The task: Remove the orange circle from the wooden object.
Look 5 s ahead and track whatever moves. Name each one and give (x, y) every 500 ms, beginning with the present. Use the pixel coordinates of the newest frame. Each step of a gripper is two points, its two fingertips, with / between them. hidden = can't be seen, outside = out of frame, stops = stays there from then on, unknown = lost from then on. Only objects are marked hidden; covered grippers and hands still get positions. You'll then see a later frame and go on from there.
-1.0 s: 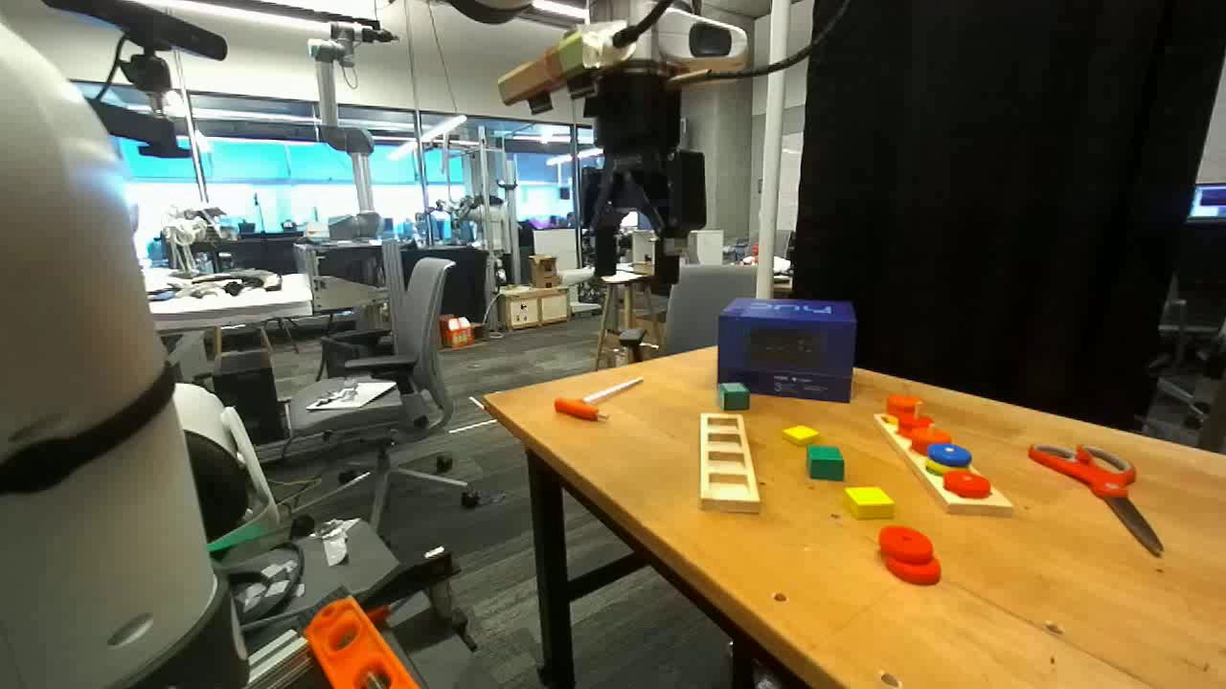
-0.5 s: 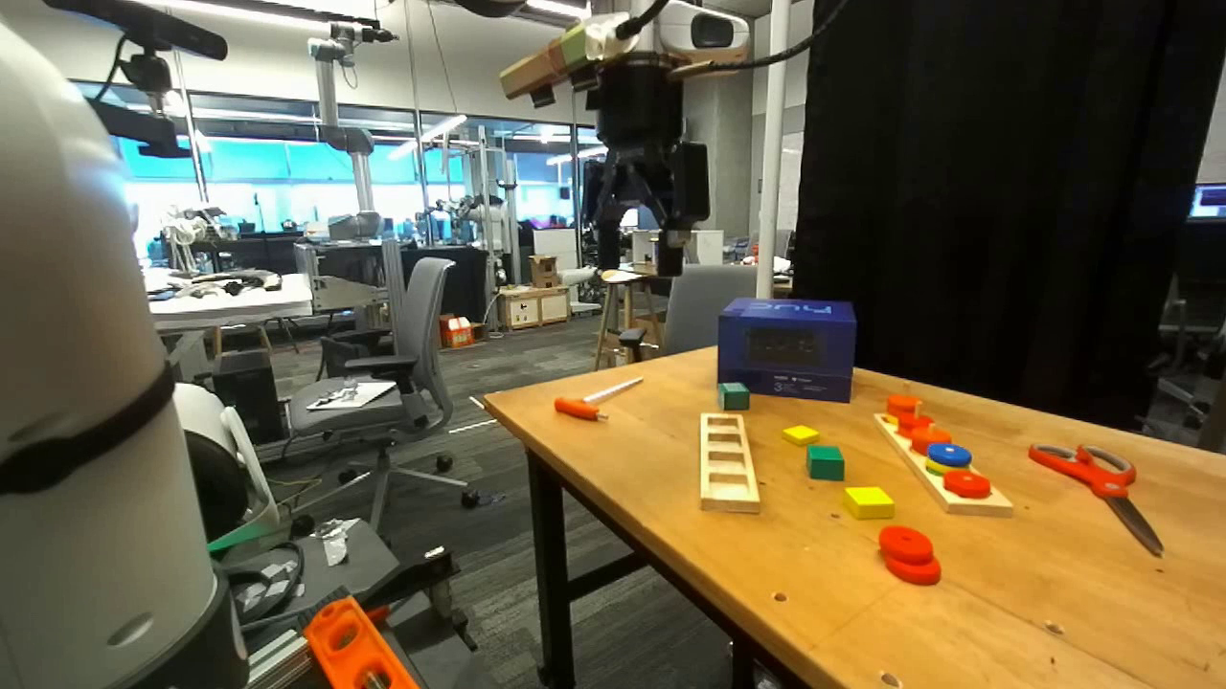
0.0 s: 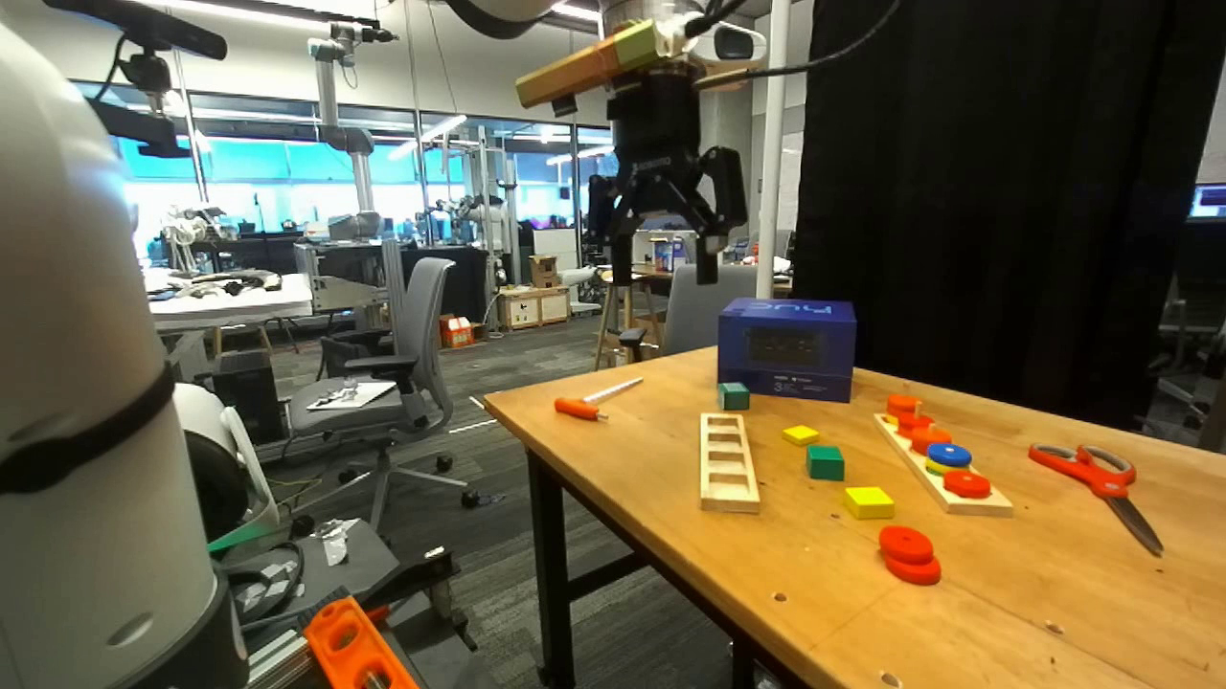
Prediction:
gripper: (702, 284)/(624, 286) (786, 320)/(690, 333) (897, 382)/(799, 405) (967, 434)/(872, 455) (1020, 446)/(928, 466) (1032, 460)/(943, 475) (1032, 468)/(944, 477) (1023, 484)/(935, 490) (1026, 482)/(938, 487) (1014, 488)/(954, 492) (1008, 487)/(968, 490)

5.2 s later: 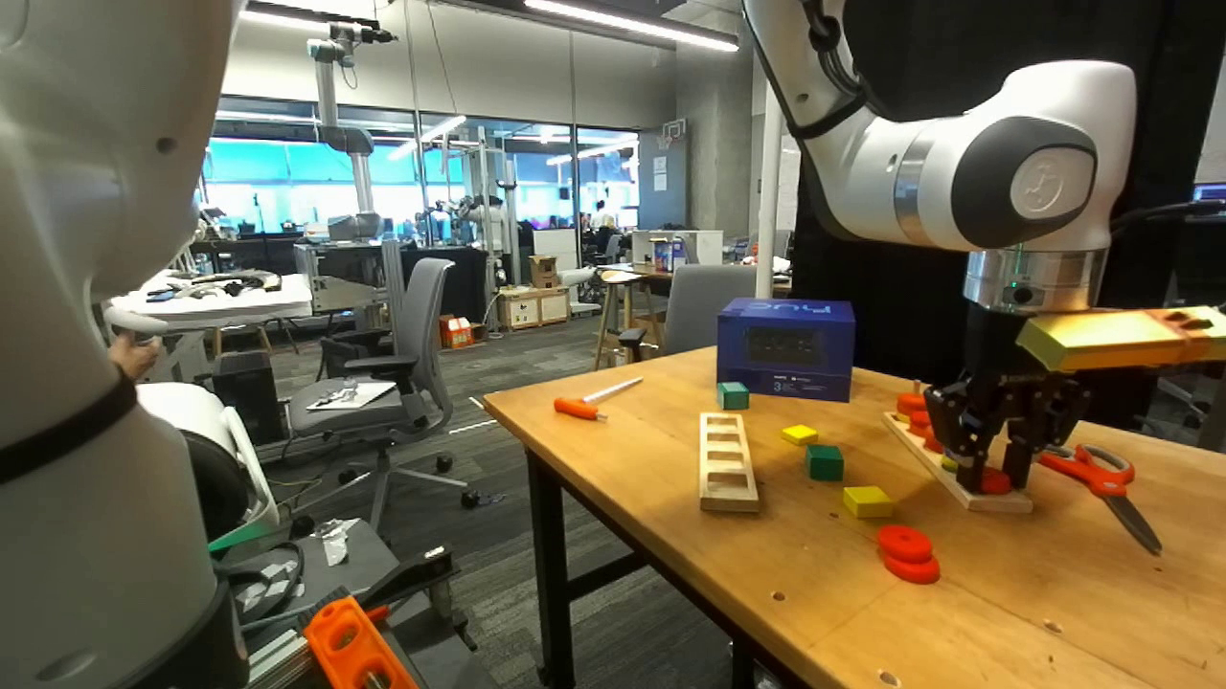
orange circular disc: (990, 480) (1007, 461) (1018, 496) (1028, 534) (1039, 567) (1046, 578) stops
gripper: (1010, 485)/(970, 488) (1026, 465)/(985, 470) (1061, 503)/(1012, 505) (1061, 558)/(1004, 554) (1071, 577)/(1009, 571) (1128, 577)/(991, 561) (1129, 542)/(948, 489) (935, 376)/(787, 328) (737, 229)/(626, 212) (621, 176)/(545, 174) (569, 169)/(502, 175)

